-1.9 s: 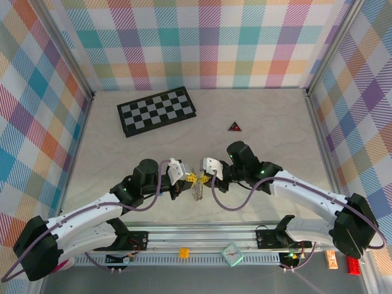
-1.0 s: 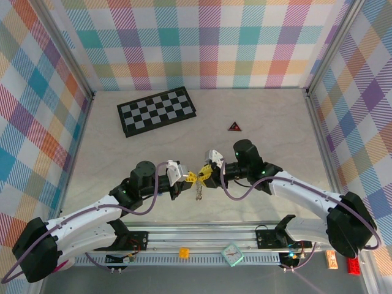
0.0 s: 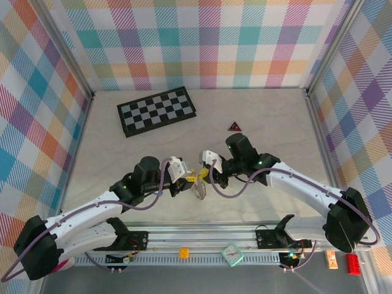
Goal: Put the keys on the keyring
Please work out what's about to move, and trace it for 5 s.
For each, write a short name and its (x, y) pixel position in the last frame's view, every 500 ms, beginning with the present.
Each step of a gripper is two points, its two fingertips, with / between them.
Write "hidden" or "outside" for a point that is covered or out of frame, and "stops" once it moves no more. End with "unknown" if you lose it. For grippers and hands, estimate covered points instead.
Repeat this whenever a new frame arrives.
robot's left gripper: (195, 172)/(197, 178) (197, 177)/(197, 177) (198, 177)/(198, 177) (199, 176)/(199, 177) (199, 179)/(199, 179) (199, 180)/(199, 180) (196, 174)/(198, 179) (196, 176)/(197, 179) (197, 178)/(197, 180) (197, 179)/(197, 180) (197, 182)/(197, 182)
robot's right gripper: (199, 178)/(199, 178) (201, 180)/(201, 175) (202, 180)/(202, 178) (204, 180)/(205, 173) (201, 183)/(202, 176) (200, 182)/(200, 179) (201, 179)/(201, 179) (200, 180)/(200, 180) (200, 180)/(200, 180) (199, 180)/(199, 180) (201, 186)/(201, 178)

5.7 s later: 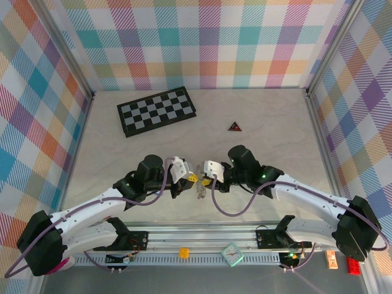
large metal keyring plate: (200, 181) (200, 181) (198, 181) (198, 181) (197, 181) (195, 178) (194, 175) (195, 174) (196, 172) (192, 169) (176, 162)
key with green tag: (205, 182) (205, 181) (203, 181) (201, 180) (200, 179) (198, 176) (197, 173) (197, 172) hidden hidden hidden
robot's left gripper: (197, 179)/(197, 179) (197, 179)/(197, 179) (198, 177)/(198, 177) (197, 174)/(197, 174) (197, 173)/(197, 173) (195, 168)/(195, 168) (193, 165)/(193, 165) (191, 162)/(191, 162) (185, 157)/(193, 164) (157, 150)/(172, 153) (133, 149)/(154, 147)
robot's right gripper: (202, 182)/(203, 178) (202, 180)/(202, 180) (201, 182)/(201, 182) (204, 187)/(205, 178) (199, 183)/(202, 174) (197, 178)/(199, 173) (195, 172)/(196, 168) (196, 169)/(196, 169) (198, 165)/(198, 165) (197, 159)/(197, 159) (177, 150)/(177, 150)

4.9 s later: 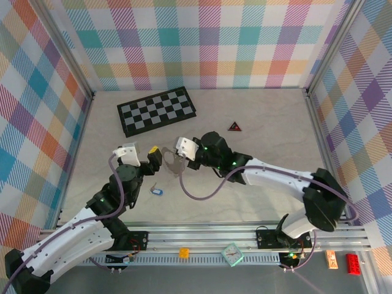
large metal keyring plate: (175, 162) (179, 163) (184, 164) (185, 164) (185, 164) (185, 163) (184, 163) (183, 163) (183, 164) (187, 166) (187, 167)
robot's left gripper: (135, 148)/(155, 147) (132, 154)/(155, 151) (135, 155)/(158, 153) (139, 157)/(162, 156) (143, 159)/(166, 157) stops
robot's right gripper: (178, 150)/(178, 150) (195, 151)/(195, 151) (205, 164)/(207, 159) (211, 156)/(217, 150) (220, 170)/(228, 171) (203, 172)/(208, 172) (199, 175)/(202, 175) (197, 174)/(199, 174) (198, 174)/(198, 174) (204, 177)/(204, 177) (203, 177)/(203, 177)

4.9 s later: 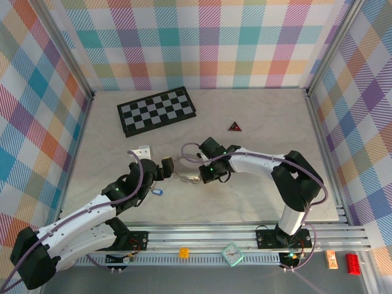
large metal keyring plate: (187, 167) (186, 166) (186, 166) (186, 166) (186, 166) (186, 166) (187, 166) (189, 165) (191, 164) (194, 167) (196, 172)
robot's left gripper: (145, 161)/(167, 158) (145, 161)/(167, 159) (145, 161)/(167, 159) (145, 161)/(167, 159) (145, 161)/(167, 159) (144, 161)/(167, 158) (145, 161)/(167, 158) (149, 157)/(168, 158) (169, 141)/(176, 145) (186, 145)/(189, 152) (193, 158)/(194, 163)
robot's right gripper: (204, 178)/(204, 178) (202, 177)/(202, 177) (198, 177)/(201, 176) (197, 176)/(198, 175) (197, 175)/(198, 175) (198, 177)/(199, 176) (198, 177)/(198, 177) (201, 172)/(201, 172) (199, 159)/(199, 159) (201, 157)/(201, 157) (200, 162)/(200, 162)

